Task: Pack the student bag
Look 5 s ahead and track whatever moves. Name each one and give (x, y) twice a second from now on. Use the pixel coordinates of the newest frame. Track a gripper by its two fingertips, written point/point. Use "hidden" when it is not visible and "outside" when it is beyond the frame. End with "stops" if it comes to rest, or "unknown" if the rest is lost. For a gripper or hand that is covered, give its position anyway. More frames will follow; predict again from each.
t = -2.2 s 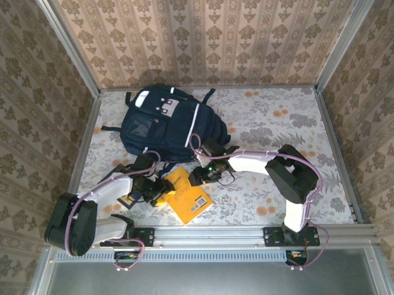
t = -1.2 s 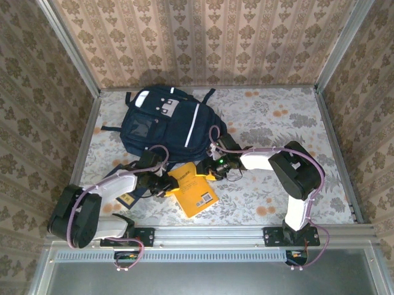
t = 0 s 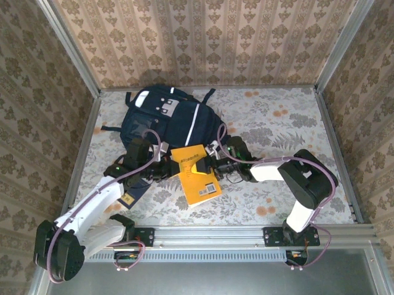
yellow book: (196, 176) (197, 171) (198, 168) (199, 165) (199, 163) (200, 161) (196, 150) (191, 133) (192, 134) (237, 142) (251, 150)
robot's left gripper: (181, 170)/(182, 170) (175, 169)/(183, 165) (180, 163)/(187, 160) (183, 162)/(189, 158) (186, 156)/(188, 155) (189, 155)/(190, 155) (181, 142)/(182, 141) (177, 132)/(178, 131) (178, 134)/(179, 132) (175, 116)/(185, 112) (189, 120)/(196, 117)
robot's right gripper: (192, 170)/(198, 175) (197, 168)/(198, 168) (197, 163)/(198, 163) (198, 161)/(199, 162) (200, 159)/(200, 160) (201, 159)/(202, 159) (207, 148)/(210, 150) (206, 140)/(206, 143) (203, 139)/(203, 140) (246, 144)/(248, 146) (255, 155)/(257, 156)

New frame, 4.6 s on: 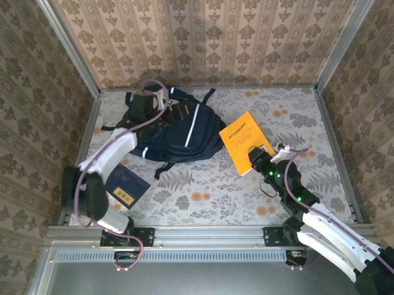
navy backpack: (171, 125) (171, 125) (175, 126) (182, 132) (187, 136) (187, 135) (188, 135) (188, 132) (187, 129) (187, 126) (187, 135)
yellow book: (247, 143) (252, 152) (253, 155) (258, 151) (248, 150) (238, 147) (222, 146) hidden hidden hidden hidden
pink pencil case: hidden hidden hidden hidden (202, 156) (202, 155) (202, 155) (202, 153) (202, 151) (205, 147) hidden
robot's left gripper: (178, 115)/(187, 111) (191, 120)/(197, 117) (204, 126)/(205, 126) (205, 125)/(205, 125) (191, 107)/(191, 107) (190, 106)/(190, 106) (191, 105)/(191, 105) (192, 103)/(193, 103) (189, 96)/(189, 96) (185, 95)/(185, 95) (204, 110)/(208, 107)
robot's right gripper: (250, 148)/(252, 149) (257, 156)/(258, 158) (257, 158)/(258, 160) (261, 155)/(263, 157) (252, 153)/(254, 154) (244, 148)/(245, 150) (230, 147)/(231, 149) (209, 136)/(211, 138) (181, 124)/(187, 133) (205, 123)/(216, 131) (249, 131)/(258, 138)

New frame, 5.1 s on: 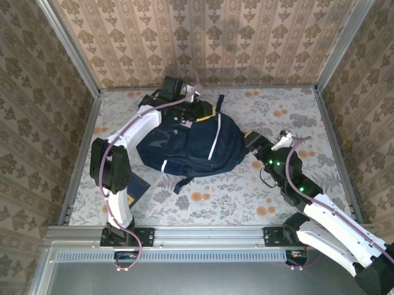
dark blue book with yellow label: (124, 186) (124, 186) (125, 186) (134, 183) (158, 183) (168, 190) (178, 196) (177, 195) (177, 195) (179, 193) (187, 188)
robot's left gripper: (209, 116)/(214, 113) (151, 138)/(163, 131) (128, 194)/(142, 178) (143, 195)/(158, 182) (167, 197)/(182, 188) (175, 208)/(191, 203) (187, 209)/(204, 211) (182, 194)/(198, 197) (151, 182)/(170, 177) (155, 192)/(173, 187) (169, 194)/(186, 191)
robot's right gripper: (249, 132)/(259, 139) (235, 144)/(247, 147) (227, 149)/(239, 149) (223, 152)/(235, 151) (214, 156)/(226, 155) (202, 166)/(203, 166) (209, 169)/(210, 169) (208, 177)/(209, 177) (202, 196)/(205, 195) (200, 199)/(203, 198) (210, 181)/(215, 182)

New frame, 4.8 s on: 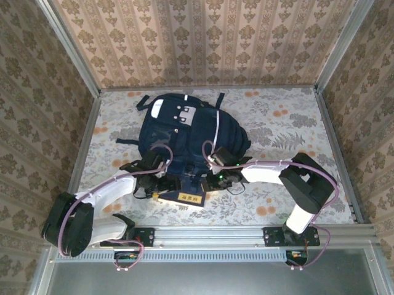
dark blue book with yellow label: (183, 189) (194, 187) (206, 186) (216, 186) (217, 186) (218, 186) (218, 185) (218, 185) (219, 184) (223, 179) (220, 169)
robot's left gripper: (161, 193)/(178, 188) (173, 194)/(191, 192) (184, 194)/(201, 194) (193, 193)/(209, 194) (194, 193)/(210, 193) (195, 193)/(210, 193) (195, 193)/(210, 194) (195, 193)/(211, 194) (196, 192)/(211, 193) (191, 187)/(206, 189) (173, 154)/(190, 162)
robot's right gripper: (204, 188)/(208, 188) (217, 181)/(224, 183) (217, 188)/(222, 190) (225, 186)/(231, 188) (236, 182)/(242, 183) (235, 189)/(240, 191) (234, 189)/(238, 190) (225, 188)/(231, 192) (231, 185)/(237, 188) (241, 183)/(241, 183) (239, 169)/(240, 168)

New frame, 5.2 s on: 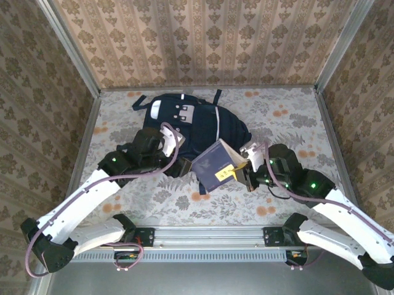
dark blue book with yellow label: (217, 165) (204, 170) (201, 171) (196, 152) (188, 120) (188, 114) (188, 111) (208, 122) (255, 144) (263, 150) (265, 149)
robot's left gripper: (173, 151)/(189, 163) (188, 151)/(195, 168) (198, 167)/(198, 169) (189, 152)/(190, 154) (178, 122)/(179, 123) (177, 116)/(177, 117) (177, 114)/(178, 115) (175, 119)/(179, 118) (187, 122)/(200, 119) (212, 129)/(222, 127) (220, 132)/(220, 132)
robot's right gripper: (234, 170)/(234, 170) (223, 172)/(223, 170) (223, 172)/(224, 171) (220, 162)/(232, 149) (210, 145)/(218, 139) (208, 128)/(206, 127) (208, 124)/(207, 124) (217, 127)/(217, 127) (260, 152)/(262, 152) (269, 157)/(271, 158) (270, 157)/(272, 157)

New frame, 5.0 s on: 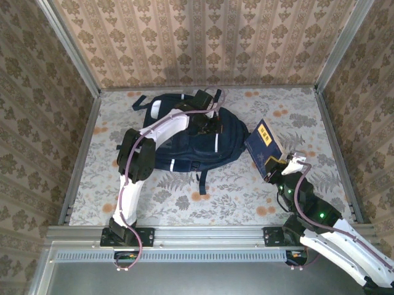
navy backpack: (190, 132) (192, 133) (185, 144) (186, 144) (188, 144) (189, 143) (188, 142) (189, 138) (190, 135) (186, 132) (185, 132)
dark blue book with yellow label: (265, 149) (268, 146) (225, 149) hidden hidden hidden hidden hidden hidden hidden hidden
robot's left gripper: (220, 132)/(220, 132) (210, 122)/(210, 122) (185, 123)/(186, 123) (189, 120)/(190, 120) (195, 120)/(195, 121) (197, 119)/(197, 119) (183, 117)/(184, 117) (199, 115)/(199, 115) (209, 114)/(209, 113) (202, 108)/(203, 108) (203, 109)/(203, 109)
robot's right gripper: (270, 157)/(272, 157) (273, 155)/(276, 155) (240, 152)/(242, 152) (223, 147)/(224, 148) (210, 139)/(211, 141) (185, 129)/(190, 134) (216, 137)/(225, 141) (236, 147)/(242, 147) (217, 174)/(225, 171) (198, 167)/(207, 165) (201, 164)/(207, 163)

